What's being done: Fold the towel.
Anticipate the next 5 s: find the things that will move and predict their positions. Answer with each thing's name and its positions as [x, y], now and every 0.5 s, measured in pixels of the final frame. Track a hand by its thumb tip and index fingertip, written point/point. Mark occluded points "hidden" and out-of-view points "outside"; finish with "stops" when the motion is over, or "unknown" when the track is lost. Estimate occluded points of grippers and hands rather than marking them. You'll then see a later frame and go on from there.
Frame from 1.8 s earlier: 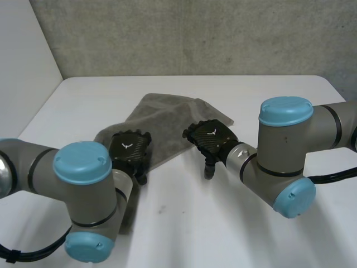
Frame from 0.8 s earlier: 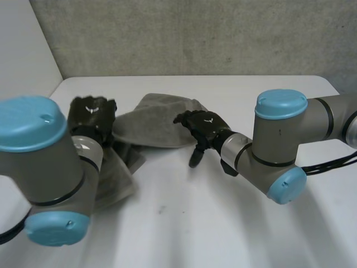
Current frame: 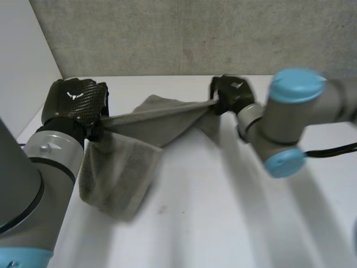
gray towel: [141, 152] [218, 104] [191, 63] [169, 52] [166, 135] [166, 135] [166, 136] [169, 131] [184, 124] [205, 131] [198, 103]
left robot hand: [97, 136]/[105, 118] [112, 109]/[120, 95] outside outside [103, 164]/[113, 151] [103, 166]/[113, 152] [101, 176]/[112, 145] [79, 168]/[86, 147] [55, 139]/[61, 125] [36, 99]/[45, 82] [55, 42]/[63, 27]
right robot hand: [218, 112]/[211, 99] [296, 42]/[282, 17] outside outside [239, 172]/[217, 155] [265, 161]/[254, 147] [271, 155]/[260, 140] [286, 142]/[276, 127] [307, 121]/[294, 105] [340, 84]/[323, 64] [327, 28]/[316, 13]

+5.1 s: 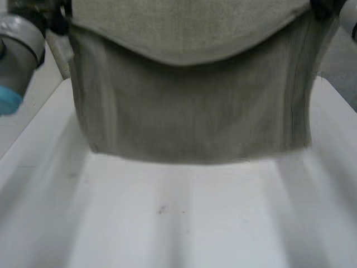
gray towel: [195, 95] [184, 72] [177, 131] [191, 153] [187, 147] [187, 145] [187, 145] [187, 145] [227, 148] [220, 151] [199, 152]
left robot hand: [60, 30]/[68, 16] [50, 57]/[58, 43] [61, 141]/[69, 131] [57, 143]/[68, 130] [94, 123]/[98, 112] [98, 130]/[102, 100] [96, 133]/[102, 90] [103, 144]/[112, 94] [107, 149]/[116, 97] [107, 151]/[116, 99] [108, 152]/[117, 100]
right robot hand: [322, 16]/[312, 3] [310, 59]/[298, 39] [296, 156]/[276, 137] [315, 159]/[289, 140] [273, 127]/[259, 112] [277, 136]/[257, 108] [284, 124]/[266, 85] [291, 160]/[278, 130] outside outside [181, 150]/[156, 114]

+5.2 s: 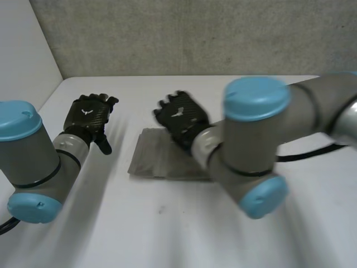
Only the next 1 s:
gray towel: [191, 153] [192, 152] [210, 154]
right robot hand: [181, 150]/[156, 114] [248, 181]/[235, 155] [273, 154]/[261, 132]

